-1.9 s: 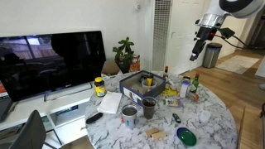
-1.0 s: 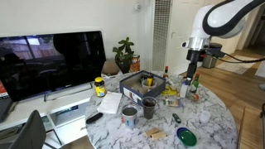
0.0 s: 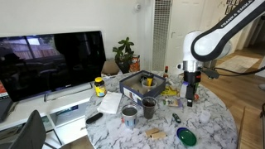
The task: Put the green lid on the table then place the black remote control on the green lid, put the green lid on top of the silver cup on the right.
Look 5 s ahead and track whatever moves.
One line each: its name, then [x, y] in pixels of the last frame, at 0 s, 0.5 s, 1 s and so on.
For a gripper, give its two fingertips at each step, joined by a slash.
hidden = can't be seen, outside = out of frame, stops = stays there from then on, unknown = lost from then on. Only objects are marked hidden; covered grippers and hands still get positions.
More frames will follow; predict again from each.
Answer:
green lid: [188, 138] [188, 138] [188, 138] [188, 138] [188, 138] [188, 138] [187, 138] [189, 140] [189, 136] [184, 130] [176, 123]
gripper: [192, 100]/[190, 106] [194, 118]/[193, 126] [199, 131]/[197, 138] [197, 135]/[194, 140] [196, 138]/[193, 140] [196, 138]/[193, 140] [196, 138]/[193, 139] [196, 138]/[196, 138] [198, 136]/[198, 136] [192, 126]/[192, 126] [181, 117]/[181, 117]

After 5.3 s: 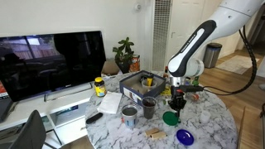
green lid: [171, 118] [169, 122] [167, 123] stops
small black remote control: [177, 118] [177, 118] [177, 118] [177, 118] [177, 118] [177, 118] [178, 118] [177, 117] [172, 115] [168, 120] [168, 121]
gripper: [178, 117]/[178, 117] [176, 120]/[176, 120] [177, 117]/[173, 118] [184, 114]/[172, 116] [185, 116]/[176, 118] [186, 117]/[175, 119] [183, 120]/[179, 121] [182, 119]/[178, 120] [175, 117]/[171, 118] [171, 121]/[167, 122] [173, 124]/[169, 125]

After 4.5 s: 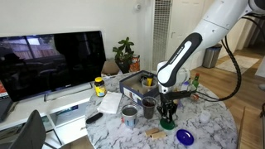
green lid: [167, 123] [167, 123] [167, 123] [167, 123] [167, 123] [167, 123] [167, 123] [167, 123] [168, 123] [171, 122] [176, 118]
small black remote control: [168, 120] [168, 121] [168, 122] [169, 123] [169, 123] [169, 123] [169, 123] [169, 123] [170, 122] [174, 121] [179, 116]
gripper: [171, 121]/[167, 122] [172, 124]/[169, 125] [175, 122]/[167, 125] [179, 118]/[169, 122] [178, 117]/[171, 121] [175, 119]/[171, 120] [174, 120]/[172, 121] [174, 121]/[172, 122] [173, 121]/[173, 121] [175, 120]/[174, 120] [184, 117]/[184, 117]

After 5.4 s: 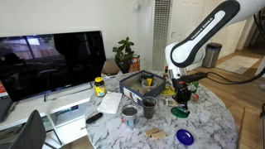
green lid: [180, 113] [169, 102] [159, 100] [152, 99] [150, 98] [150, 98] [149, 99] stops
small black remote control: [184, 111] [173, 100] [163, 98] [155, 98] [154, 97] [153, 97] [152, 98] [151, 98] stops
gripper: [186, 110]/[186, 110] [176, 99]/[175, 99] [166, 99]/[165, 99] [160, 98]/[159, 98] [158, 98]/[158, 98] [157, 99]/[157, 99] [157, 98]/[157, 98] [159, 97]/[155, 98] [164, 94]/[153, 97] [169, 93]/[156, 96] [164, 87]/[151, 90]

